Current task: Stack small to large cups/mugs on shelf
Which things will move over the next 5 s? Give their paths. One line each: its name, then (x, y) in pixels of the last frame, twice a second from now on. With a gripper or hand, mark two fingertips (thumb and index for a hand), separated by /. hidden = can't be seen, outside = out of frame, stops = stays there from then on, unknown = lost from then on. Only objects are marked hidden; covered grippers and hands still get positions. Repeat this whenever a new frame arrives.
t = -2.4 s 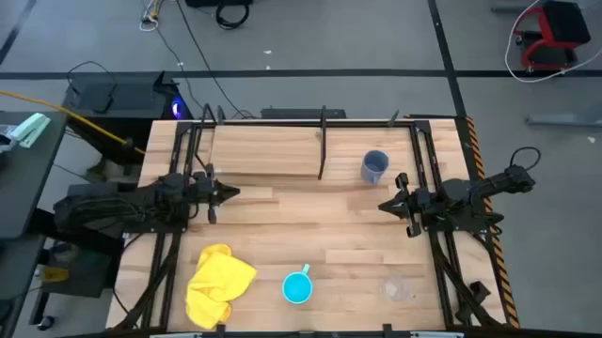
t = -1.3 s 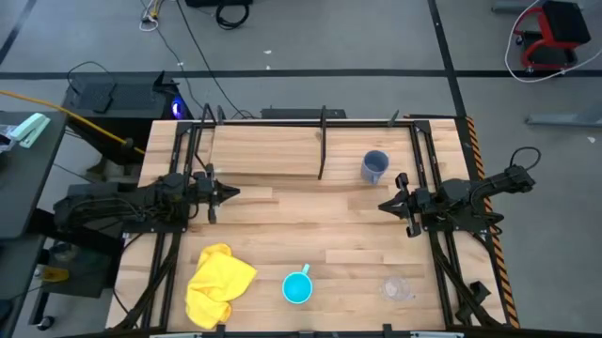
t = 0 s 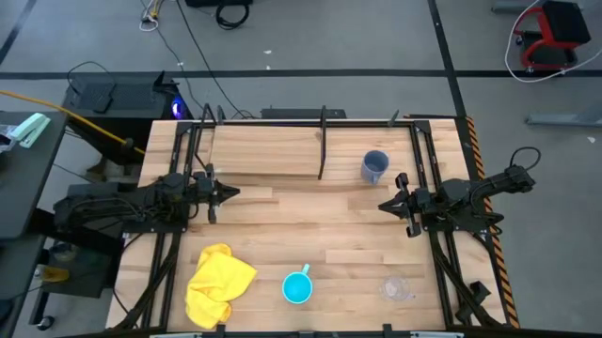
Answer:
robot's right gripper: (378, 208)/(378, 206) (378, 208)/(378, 206) (378, 208)/(378, 206) (380, 205)/(380, 203) (398, 180)/(398, 178) (409, 142)/(410, 141) (401, 148)/(403, 147) (392, 154)/(394, 154) (381, 158)/(386, 156) stops

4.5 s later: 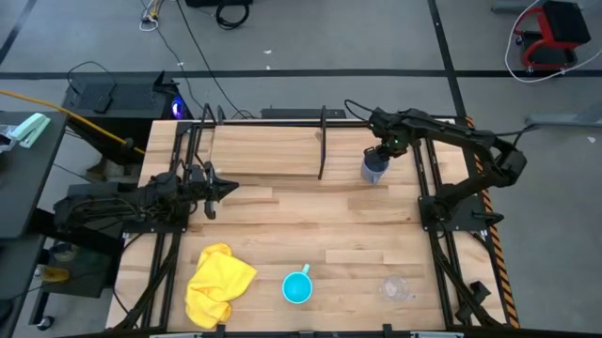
gray-blue mug: (374, 166) (374, 166) (369, 169) (343, 183) (304, 187) (280, 183) (275, 196) (275, 199) (278, 201) stops
robot's right gripper: (383, 158)/(389, 156) (384, 160)/(387, 159) (380, 161)/(380, 160) (351, 176)/(352, 175) (312, 174)/(313, 173) (288, 173)/(289, 173) (283, 189)/(284, 188) (284, 190)/(284, 190) stops

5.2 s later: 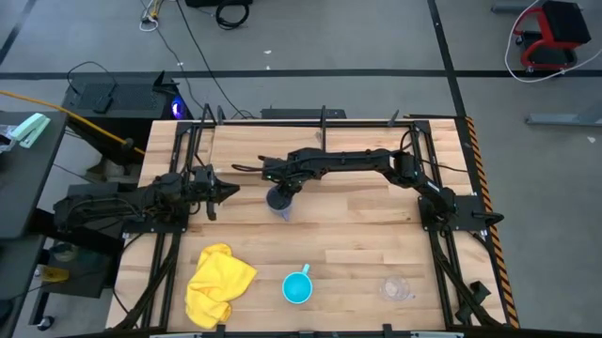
gray-blue mug: (279, 202) (279, 202) (279, 202) (279, 202) (279, 202) (279, 201) (279, 200) (271, 187) (247, 152) (233, 139) (230, 140)
robot's left gripper: (240, 187)/(240, 189) (238, 187)/(237, 190) (247, 179)/(247, 181) (258, 185)/(259, 188) (267, 188)/(271, 193) (269, 191)/(273, 195) (271, 190)/(271, 191) (263, 171)/(263, 172) (235, 137)/(235, 138) (229, 122)/(229, 122) (223, 127)/(223, 127)
robot's right gripper: (284, 193)/(287, 190) (297, 186)/(301, 181) (326, 165)/(331, 159) (340, 183)/(343, 178) (354, 194)/(357, 189) (354, 198)/(357, 193) (355, 199)/(357, 193) stops

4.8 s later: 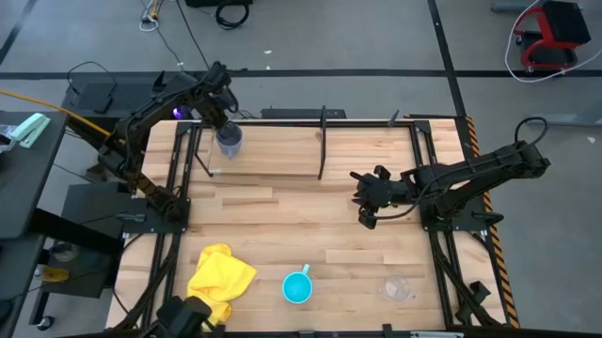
robot's left gripper: (223, 126)/(223, 126) (225, 128)/(225, 128) (225, 127)/(227, 129) (224, 124)/(226, 127) (220, 123)/(224, 127) (226, 130)/(230, 134) (232, 176)/(235, 181) (247, 216)/(250, 222) (268, 254)/(271, 260) (281, 273)/(285, 280) (286, 274)/(290, 282)
robot's right gripper: (352, 201)/(354, 196) (351, 201)/(353, 196) (351, 201)/(353, 196) (351, 201)/(353, 196) (350, 205)/(351, 200) (345, 211)/(346, 206) (349, 227)/(349, 222) (355, 249)/(354, 244) (358, 255)/(357, 250) stops

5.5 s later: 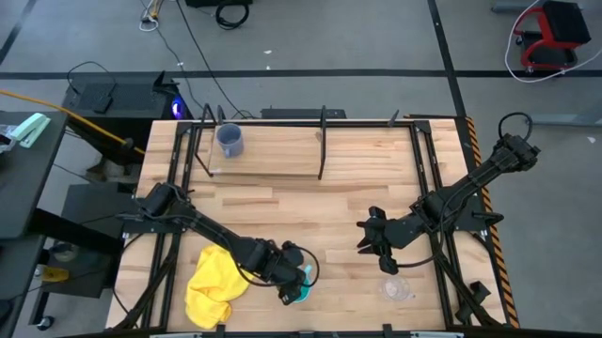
turquoise mug: (296, 285) (287, 270) (279, 253) (279, 228) (282, 220) stops
robot's left gripper: (287, 273)/(290, 280) (280, 263)/(280, 264) (279, 237)/(279, 238) (286, 210)/(286, 210) (293, 206)/(290, 211) (296, 197)/(294, 207) (263, 194)/(266, 201) (262, 207)/(267, 211) (272, 206)/(277, 210) stops
robot's right gripper: (359, 253)/(358, 248) (356, 252)/(356, 246) (350, 240)/(349, 235) (345, 224)/(345, 219) (344, 222)/(344, 217) (344, 223)/(345, 218) (357, 237)/(357, 231) (363, 243)/(362, 238) stops

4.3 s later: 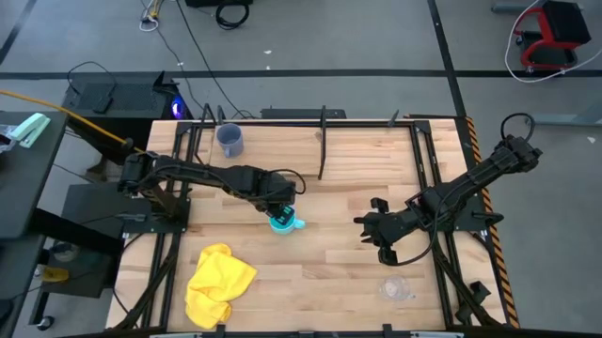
turquoise mug: (284, 221) (284, 221) (283, 221) (278, 202) (265, 153) (262, 145) (263, 146) (264, 149) (268, 147) stops
human hand: outside outside outside outside outside outside (230, 330)/(226, 317) (233, 327)/(230, 314) (238, 324)/(234, 311) (243, 324)/(243, 310) outside
robot's left gripper: (271, 205)/(276, 209) (270, 210)/(275, 213) (273, 207)/(273, 208) (277, 189)/(277, 189) (264, 137)/(264, 138) (264, 132)/(264, 132) (268, 131)/(268, 131) (269, 135)/(269, 135) (270, 132)/(270, 133) (274, 128)/(274, 129) (276, 127)/(275, 131)
robot's right gripper: (362, 242)/(362, 237) (362, 242)/(362, 237) (362, 242)/(362, 237) (362, 242)/(361, 236) (361, 240)/(360, 235) (353, 222)/(354, 218) (351, 210)/(351, 207) (349, 206)/(349, 203) stops

